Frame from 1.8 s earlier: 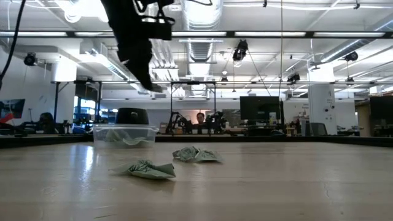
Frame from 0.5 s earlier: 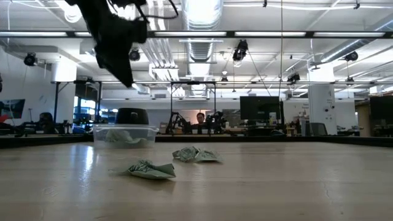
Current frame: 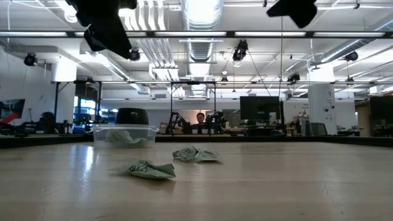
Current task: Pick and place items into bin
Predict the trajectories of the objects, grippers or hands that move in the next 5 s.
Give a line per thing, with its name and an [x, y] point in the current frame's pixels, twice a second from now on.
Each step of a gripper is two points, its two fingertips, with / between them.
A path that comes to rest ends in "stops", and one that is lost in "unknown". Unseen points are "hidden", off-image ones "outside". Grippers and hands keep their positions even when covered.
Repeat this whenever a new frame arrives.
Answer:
robot's left gripper: [129, 56]/[129, 50] [121, 52]/[119, 43] [117, 50]/[115, 41] [118, 50]/[116, 40] [120, 51]/[118, 42] [121, 51]/[121, 42] [122, 50]/[122, 41] [124, 48]/[123, 39] [124, 48]/[123, 39] [126, 47]/[125, 39] [127, 46]/[126, 37]
robot's right gripper: outside/[270, 12] [258, 51]/[248, 62] [227, 113]/[220, 117] [213, 120]/[207, 125] [212, 128]/[207, 131] [196, 101]/[191, 110] [205, 46]/[199, 59] [227, 21]/[219, 38] outside outside [248, 29]/[239, 44]

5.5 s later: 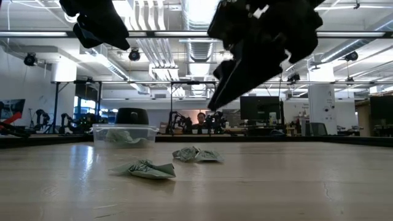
crumpled green wrapper: [206, 156] [206, 156] [205, 156] [204, 157] [200, 155] [206, 147] [267, 86] [374, 12] hidden hidden hidden
robot's left gripper: [127, 46]/[126, 37] [126, 47]/[125, 38] [126, 48]/[125, 39] [125, 47]/[124, 38] [125, 47]/[124, 38] [125, 48]/[124, 39] [125, 47]/[125, 38] [134, 42]/[134, 33] [144, 37]/[144, 29] [144, 36]/[145, 28] [131, 90]/[127, 84]
robot's right gripper: [221, 99]/[212, 105] [209, 133]/[205, 136] [209, 157]/[206, 158] [209, 154]/[206, 155] [209, 155]/[208, 156] [212, 152]/[212, 152] [261, 99]/[261, 99] outside outside outside outside

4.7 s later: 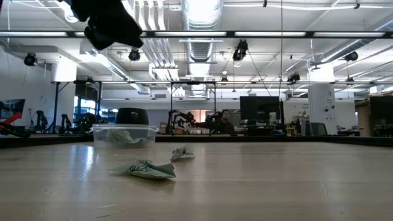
robot's left gripper: [141, 43]/[140, 34] [147, 104]/[141, 102] [167, 126]/[154, 133] [179, 118]/[166, 122] [189, 141]/[177, 147] [180, 150]/[167, 156] [184, 112]/[180, 112] [165, 130]/[170, 125] [161, 143]/[170, 139] [167, 153]/[183, 145] [169, 153]/[180, 149]

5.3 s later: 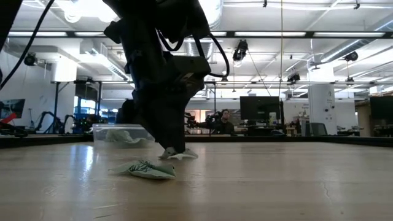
crumpled green wrapper: [178, 153] [182, 143] [176, 101] [146, 102] [129, 116] [131, 134] stops
robot's left gripper: [172, 152]/[177, 150] [180, 142]/[180, 142] [176, 102]/[177, 102] [144, 93]/[144, 93] [128, 110]/[128, 110] [130, 109]/[132, 110] [134, 79]/[132, 75] [165, 28]/[157, 20] [153, 72]/[136, 63] [153, 111]/[134, 105] [159, 136]/[121, 131]

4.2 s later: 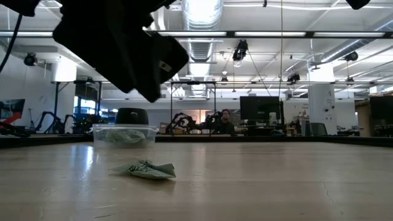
crumpled green wrapper: [146, 169] [146, 169] [146, 169] [146, 170] [146, 170] [144, 168] [156, 130] [156, 95] [135, 102] [128, 125] [128, 135]
robot's left gripper: [149, 96]/[130, 88] [154, 121]/[126, 114] [160, 154]/[124, 155] [157, 167]/[118, 174] [155, 167]/[117, 178] [147, 169]/[132, 174] [153, 143]/[151, 144] [156, 91]/[156, 91] [134, 94]/[134, 94] [128, 111]/[127, 112] [144, 96]/[144, 97]
robot's right gripper: outside outside outside outside [324, 3]/[321, 9] [326, 5]/[324, 11] [326, 5]/[324, 11] [326, 3]/[323, 9] outside/[322, 5] outside/[322, 5] outside

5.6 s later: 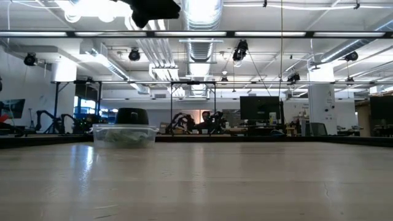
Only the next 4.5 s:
robot's left gripper: [178, 17]/[179, 12] outside outside outside outside outside outside [81, 8]/[77, 5] [77, 19]/[72, 16] [67, 29]/[62, 26]
robot's right gripper: outside outside outside [331, 4]/[326, 10] [330, 8]/[325, 14] [327, 9]/[322, 14] [323, 12]/[318, 18] [320, 20]/[316, 25] [317, 36]/[314, 41] [316, 45]/[313, 49]

